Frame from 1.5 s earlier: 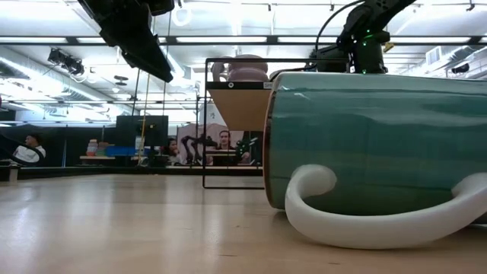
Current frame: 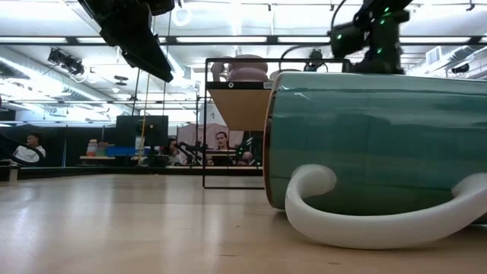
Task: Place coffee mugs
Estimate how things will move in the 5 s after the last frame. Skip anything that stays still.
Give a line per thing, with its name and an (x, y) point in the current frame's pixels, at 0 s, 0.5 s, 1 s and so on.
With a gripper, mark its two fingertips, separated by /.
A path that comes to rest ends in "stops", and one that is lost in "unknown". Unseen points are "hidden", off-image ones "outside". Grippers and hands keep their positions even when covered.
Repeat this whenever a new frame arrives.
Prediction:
teal-blue mug: hidden hidden hidden hidden hidden hidden hidden hidden hidden (346, 56) (331, 58)
robot's left gripper: (172, 81)/(169, 72) (172, 80)/(170, 72) (183, 70)/(181, 60) stops
robot's right gripper: (385, 117)/(389, 118) (401, 70)/(399, 74) (385, 33)/(380, 37) (385, 77)/(379, 79) (386, 114)/(380, 113) (387, 128)/(381, 127) (384, 141)/(379, 139) (384, 146)/(381, 145) (377, 124)/(376, 124) (356, 58)/(355, 58) (332, 37)/(332, 38)

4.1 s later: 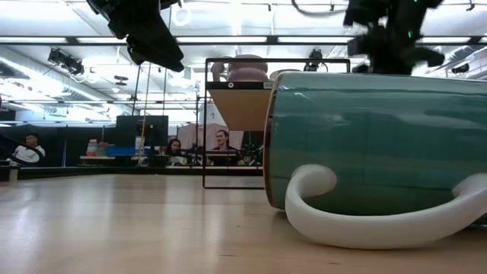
teal-blue mug: hidden (346, 56) (327, 59) (308, 62) (298, 65) (295, 69) (295, 71) (294, 72) stops
robot's right gripper: (376, 111)/(375, 111) (352, 50)/(352, 50) (326, 40)/(325, 40) (310, 55)/(309, 56) (303, 65)/(303, 66) (300, 64)/(299, 64) (302, 70)/(301, 70) (299, 69)/(298, 70) (289, 64)/(288, 65) (289, 63)/(288, 65) (286, 60)/(283, 61)

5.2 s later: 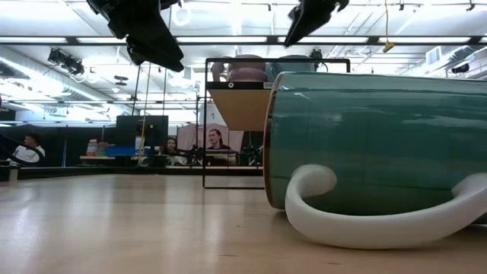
purple ribbed mug with white handle: hidden hidden hidden hidden hidden hidden hidden hidden (58, 135) (108, 142) (120, 143)
robot's left gripper: (182, 70)/(182, 59) (176, 29)/(172, 5) outside outside outside outside outside outside (33, 122)/(32, 122) (111, 132)/(113, 132) (117, 133)/(119, 133)
robot's right gripper: (290, 45)/(287, 47) (334, 13)/(328, 19) (347, 40)/(339, 44) stops

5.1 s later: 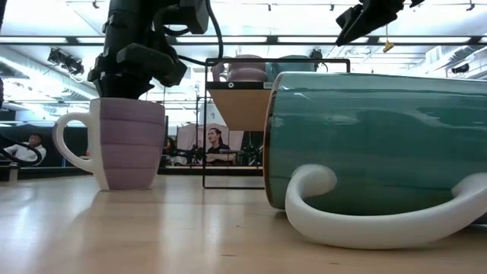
purple ribbed mug with white handle: (119, 143) (121, 143) (121, 143) (121, 143) (121, 143) (121, 143) (119, 143) (112, 143) (114, 93) (166, 35) (235, 3)
robot's left gripper: (117, 133)/(119, 133) (116, 133)/(120, 133) (114, 126)/(123, 126) (123, 94)/(131, 87) (140, 69)/(140, 57) (129, 98)/(127, 93) (127, 131)/(125, 132) (127, 131)/(126, 132) (117, 98)/(116, 97) outside outside

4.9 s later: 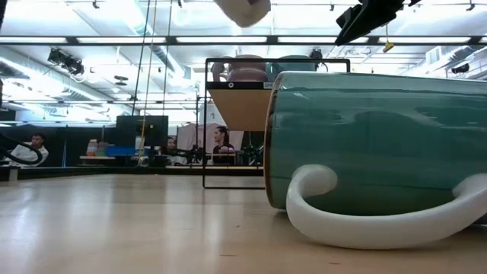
purple ribbed mug with white handle: (234, 0) (238, 21) (246, 43) (243, 51) (243, 52) (247, 51) (246, 52) (247, 52) (248, 52) (253, 53) (253, 53)
robot's left gripper: outside outside (253, 29)/(254, 27) (248, 43)/(248, 42) (248, 44)/(249, 41) (248, 45)/(249, 39) (248, 45)/(250, 38) (248, 45)/(250, 38) (248, 46)/(250, 40) (253, 29)/(256, 21) (248, 6)/outside

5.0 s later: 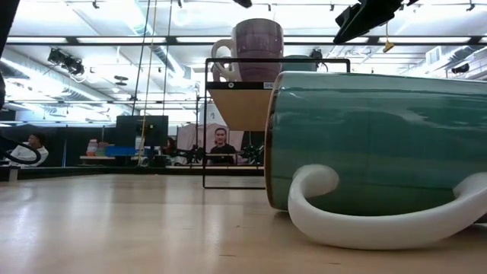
green mug with white handle and brown rim: (387, 155) (387, 155) (387, 155) (387, 155) (387, 155) (387, 155) (387, 155) (389, 154) (392, 153) (387, 150) (378, 144)
robot's left gripper: (249, 8)/outside outside outside outside (205, 36)/outside (244, 52)/(245, 13) (271, 99)/(278, 64) (295, 87)/(304, 54) (301, 111)/(311, 81) (302, 108)/(310, 85) (309, 88)/(311, 82)
robot's right gripper: (343, 38)/(336, 43) (343, 38)/(336, 43) (343, 38)/(336, 43) (352, 21)/(345, 31) (361, 10)/(353, 21) (358, 14)/(351, 25) stops

